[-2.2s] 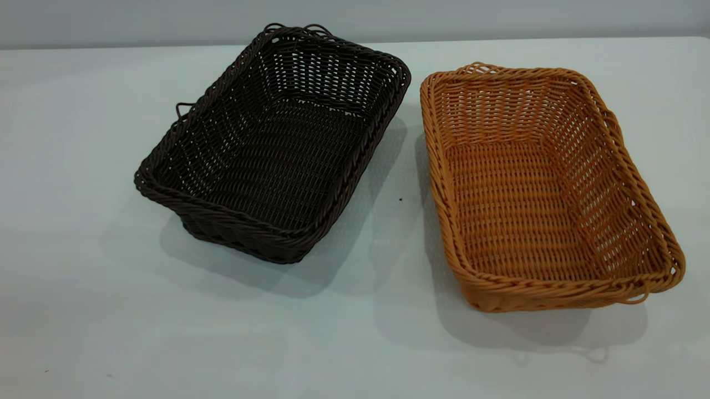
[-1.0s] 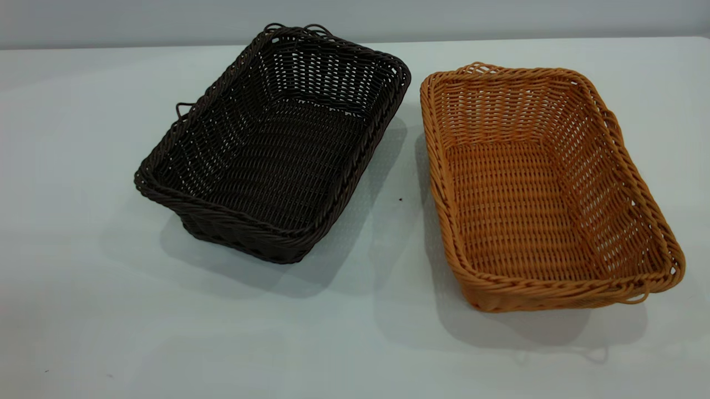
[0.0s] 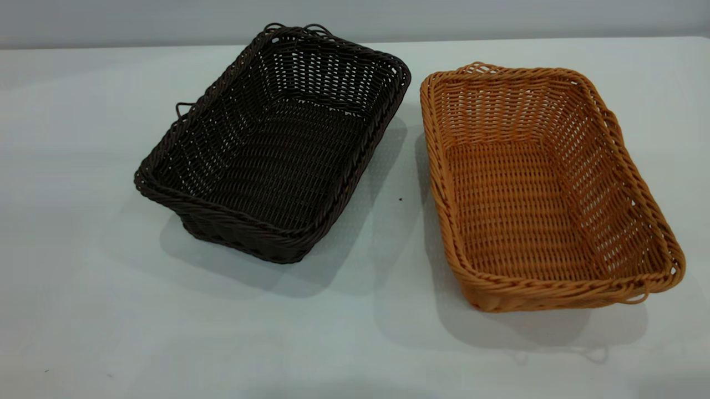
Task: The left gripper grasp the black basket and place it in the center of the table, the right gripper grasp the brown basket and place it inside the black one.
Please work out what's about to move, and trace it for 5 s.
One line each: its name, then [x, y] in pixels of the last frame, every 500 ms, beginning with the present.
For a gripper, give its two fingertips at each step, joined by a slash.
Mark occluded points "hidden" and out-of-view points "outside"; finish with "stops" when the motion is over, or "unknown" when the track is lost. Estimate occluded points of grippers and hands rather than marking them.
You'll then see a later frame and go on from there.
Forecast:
black wicker basket: [274, 145] [274, 145] [274, 145] [274, 145] [274, 145] [274, 145] [271, 146] [279, 154] [306, 176] [333, 199] [345, 207]
brown wicker basket: [543, 188] [543, 188] [543, 188] [543, 188] [543, 188] [543, 188] [539, 166] [542, 132] [556, 82] [571, 31] [553, 12]
robot's left gripper: outside outside outside outside/[27, 4] [89, 51]/[135, 44] [184, 108]/[223, 106] [209, 141]/[227, 142] [218, 138]/[222, 140] [305, 155]/[304, 160] [348, 162]/[347, 168] [349, 140]/[349, 165]
robot's right gripper: outside [572, 218]/[638, 280] [501, 189]/[532, 257] [484, 243]/[511, 307] [508, 272]/[534, 328] [508, 261]/[532, 315] [533, 279]/[542, 298] [623, 167]/[626, 174] [669, 14]/[672, 22] outside outside

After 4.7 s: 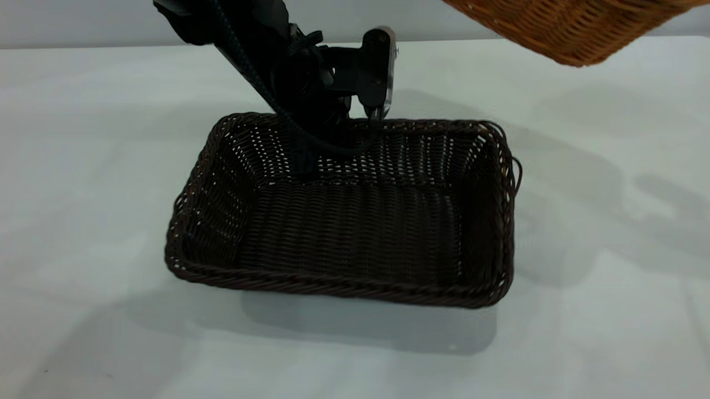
brown wicker basket: [577, 9] [534, 15] [490, 21] [442, 57] [386, 131] [355, 172] stops
robot's left gripper: [348, 147]/[348, 159] [356, 104]/[356, 135] outside outside stops
robot's right gripper: outside outside outside [502, 105]/[507, 109] [500, 169]/[514, 176] [498, 107]/[542, 129] outside outside stops

